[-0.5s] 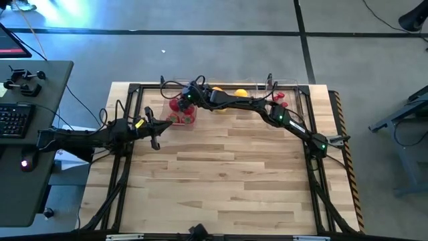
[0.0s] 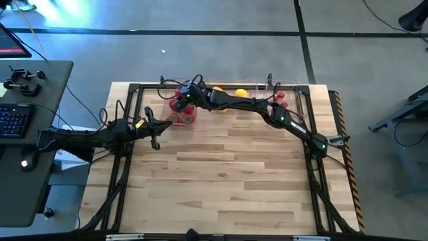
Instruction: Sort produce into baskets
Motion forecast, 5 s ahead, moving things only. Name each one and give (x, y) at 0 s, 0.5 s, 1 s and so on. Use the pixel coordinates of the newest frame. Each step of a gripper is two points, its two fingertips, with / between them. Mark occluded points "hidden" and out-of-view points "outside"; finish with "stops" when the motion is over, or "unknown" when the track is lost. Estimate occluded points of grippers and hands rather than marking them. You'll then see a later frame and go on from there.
robot's left gripper: (172, 123)/(172, 123) (172, 123)/(172, 123) (173, 124)/(173, 124) (173, 124)/(173, 124) (173, 124)/(173, 124) (172, 123)/(172, 123) (172, 123)/(172, 123) (170, 121)/(170, 121) (164, 116)/(164, 116) stops
robot's right gripper: (178, 96)/(186, 90) (182, 98)/(182, 98) (185, 102)/(185, 102) (192, 109)/(192, 109) (203, 112)/(203, 112) (229, 122)/(229, 122) (251, 124)/(251, 124) (259, 126)/(259, 126) (270, 121)/(270, 121) (274, 114)/(274, 114) (272, 115)/(272, 115)

